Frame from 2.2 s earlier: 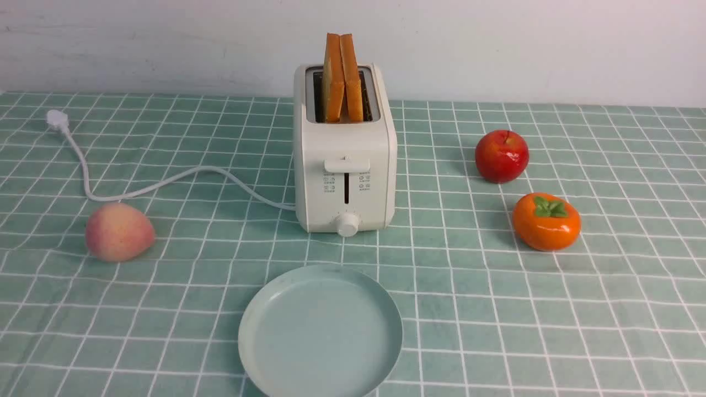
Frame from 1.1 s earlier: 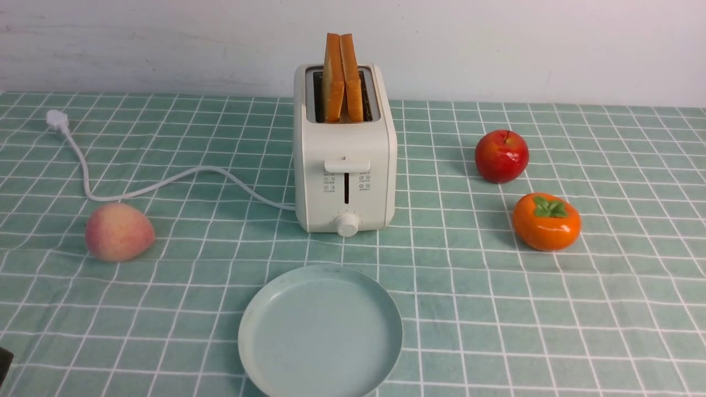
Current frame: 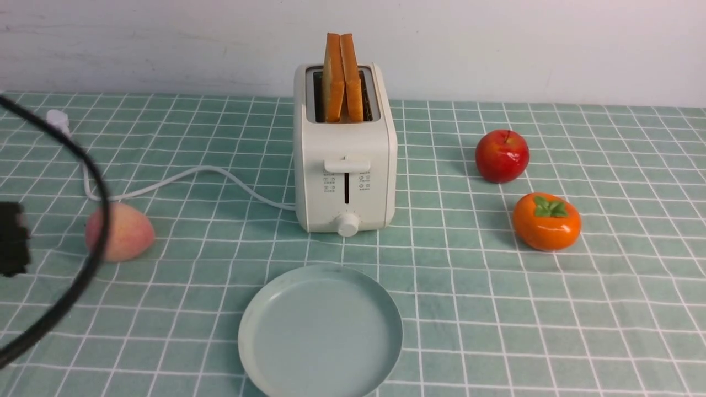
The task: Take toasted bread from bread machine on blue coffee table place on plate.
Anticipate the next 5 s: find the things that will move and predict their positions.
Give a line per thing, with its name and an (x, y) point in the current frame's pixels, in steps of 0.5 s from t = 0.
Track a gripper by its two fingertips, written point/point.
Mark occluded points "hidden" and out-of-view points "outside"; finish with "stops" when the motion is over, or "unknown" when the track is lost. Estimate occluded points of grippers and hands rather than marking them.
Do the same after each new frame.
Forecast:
toast slice: (332, 79) (332, 79) (332, 79) (329, 77) (325, 75) (285, 117) (245, 160) (296, 271) (323, 318) (319, 330) (321, 332)
robot's left gripper: (20, 251)/(20, 251) (225, 129)/(225, 129) (317, 71)/(319, 71) (318, 95)/(350, 99) (324, 80)/(331, 81) (298, 28)/(306, 29) (196, 49)/(206, 50) (281, 269)/(289, 268) (284, 297)/(305, 295) (189, 270)/(221, 271) (59, 271)/(60, 271)
robot's right gripper: outside outside outside outside outside outside outside outside outside (702, 235)/outside (509, 76)/(522, 77)

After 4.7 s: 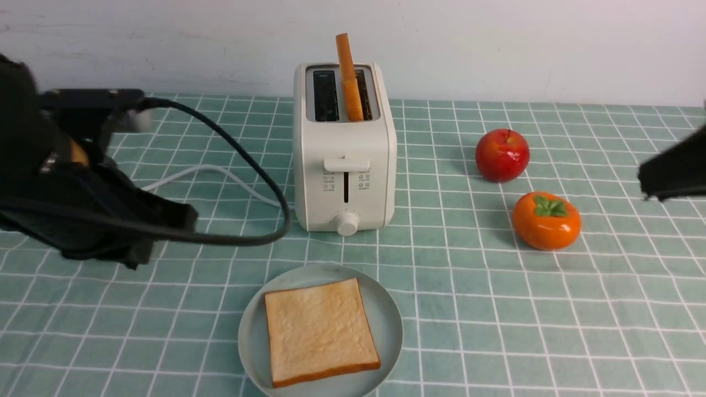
toast slice: (350, 79) (350, 79) (350, 79) (374, 57) (434, 2) (426, 250) (285, 314) (323, 325) stops
robot's left gripper: (138, 252)/(144, 252) (26, 325)/(26, 325) (17, 356)/(17, 356) (5, 352)/(5, 352) outside outside outside outside outside outside outside
robot's right gripper: (634, 174)/(647, 177) (418, 41)/(434, 40) (342, 63)/(371, 58) (340, 85)/(361, 80) outside (444, 199)/(451, 197) (312, 265)/(318, 266) (363, 280)/(396, 272) (596, 77)/(599, 76) outside outside

